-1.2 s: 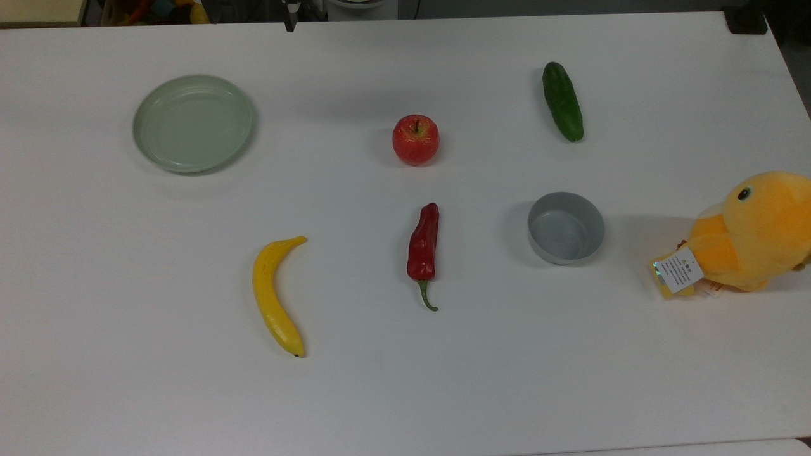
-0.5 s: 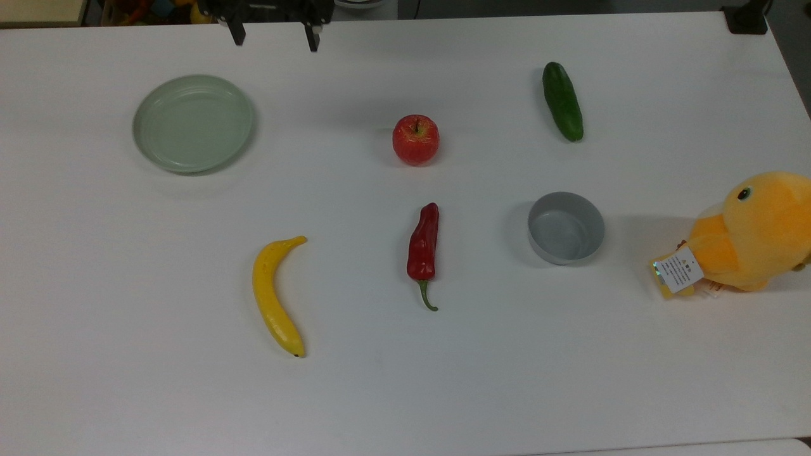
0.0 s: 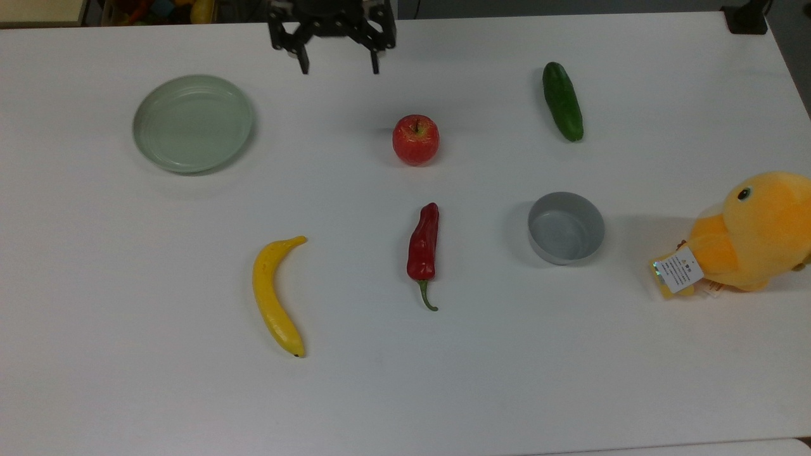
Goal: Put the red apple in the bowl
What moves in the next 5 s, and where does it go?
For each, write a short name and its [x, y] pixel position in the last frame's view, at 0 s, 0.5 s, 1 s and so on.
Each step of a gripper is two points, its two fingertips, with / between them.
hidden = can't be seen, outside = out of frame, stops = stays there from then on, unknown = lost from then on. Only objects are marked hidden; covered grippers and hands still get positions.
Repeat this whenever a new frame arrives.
red apple: [416, 139] [416, 139] [416, 139] [415, 140] [414, 141] [415, 141] [460, 150] [511, 162] [553, 204] [561, 215] [560, 220]
gripper: [308, 71]/[373, 71] [362, 89]/[420, 84] [381, 116]/[436, 109] [386, 131]/[439, 124] [392, 136]/[436, 129] [396, 137]/[434, 130] [406, 145]/[447, 139] [486, 153]/[531, 148] [535, 203]/[579, 196] [541, 208]/[585, 200] [537, 207]/[594, 196]

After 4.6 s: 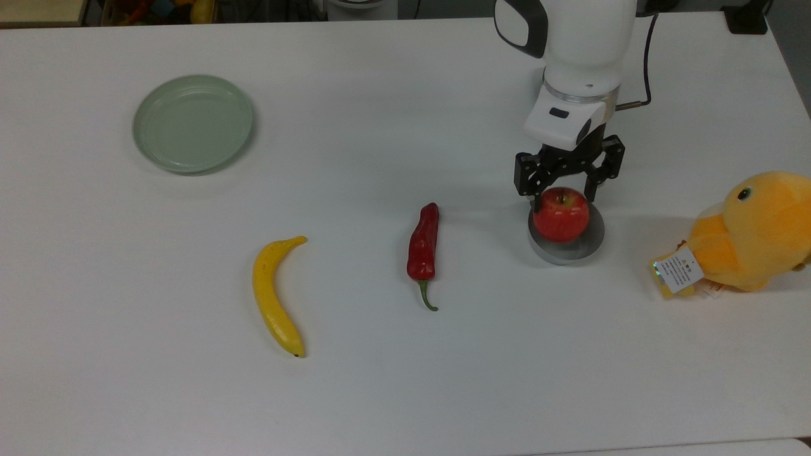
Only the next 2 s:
gripper: [539, 207]/[589, 198] [537, 207]/[595, 196] [454, 139]/[519, 139] [335, 66]/[403, 78] [323, 51]/[389, 62]

